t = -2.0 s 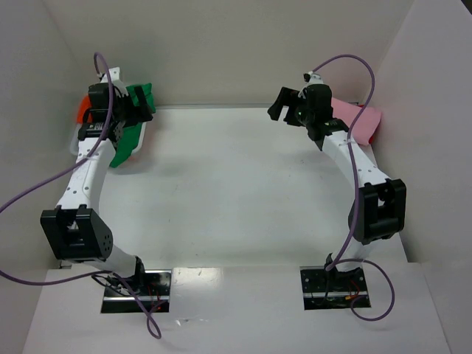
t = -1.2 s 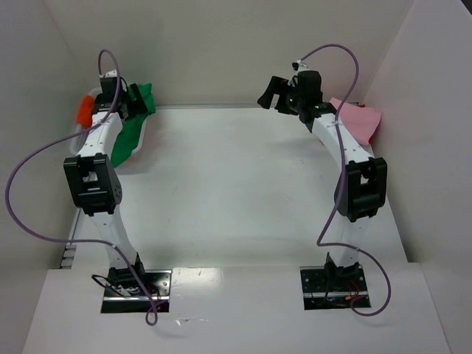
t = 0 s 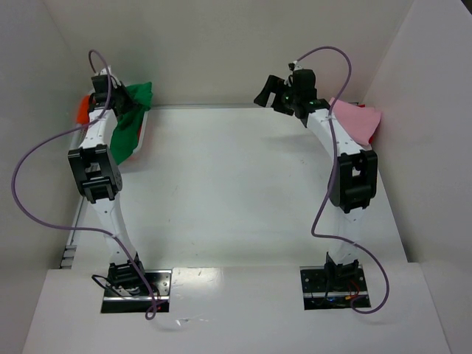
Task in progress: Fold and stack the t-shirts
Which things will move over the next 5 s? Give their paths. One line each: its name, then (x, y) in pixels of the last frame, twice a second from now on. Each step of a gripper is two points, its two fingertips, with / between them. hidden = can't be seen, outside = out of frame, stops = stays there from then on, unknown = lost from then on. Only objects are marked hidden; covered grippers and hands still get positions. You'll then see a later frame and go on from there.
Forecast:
green t-shirt: (128, 121) (166, 113) (237, 127) (254, 174) (251, 174) (237, 169) (231, 167) (230, 166) (230, 166) (229, 159) (235, 119)
left gripper: (133, 103)/(135, 105) (172, 65)/(170, 70) (224, 72)/(221, 77) (229, 122)/(226, 126) (216, 127)/(214, 131) (204, 116)/(201, 121) (199, 111)/(196, 117) (198, 111)/(195, 117) (198, 112)/(195, 118) (188, 111)/(185, 116) (173, 85)/(170, 92)
right gripper: (257, 103)/(274, 109) (261, 92)/(279, 99) (272, 105)/(290, 111) (285, 134)/(302, 141) (253, 174)/(272, 174) (238, 196)/(255, 193) (227, 201)/(243, 196) (226, 198)/(238, 195) (230, 199)/(236, 198) (230, 177)/(234, 176) (283, 95)/(283, 106)

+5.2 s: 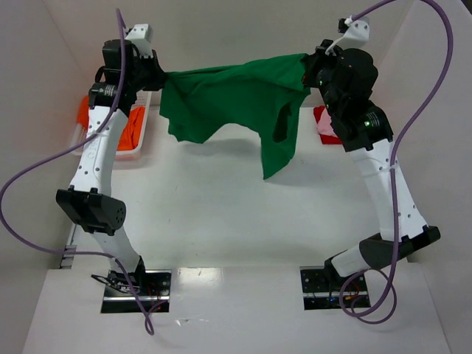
green t-shirt: (237, 103) (235, 109) (240, 168) (245, 202) (248, 213) (248, 213) (248, 213) (248, 213) (247, 208) (243, 191) (240, 174)
left gripper: (167, 74)/(164, 81) (156, 91)/(153, 98) (169, 130)/(166, 135) (187, 164)/(174, 168) (199, 194)/(177, 197) (203, 209)/(180, 212) (203, 214)/(183, 218) (197, 208)/(188, 210) (181, 188)/(178, 190) (143, 157)/(140, 160) (105, 125)/(103, 130)
right gripper: (305, 60)/(304, 77) (321, 76)/(321, 89) (320, 100)/(319, 112) (300, 131)/(302, 137) (286, 144)/(290, 147) (285, 143)/(289, 146) (285, 143)/(288, 146) (285, 143)/(289, 146) (296, 137)/(300, 141) (330, 122)/(331, 129) (363, 107)/(363, 117)

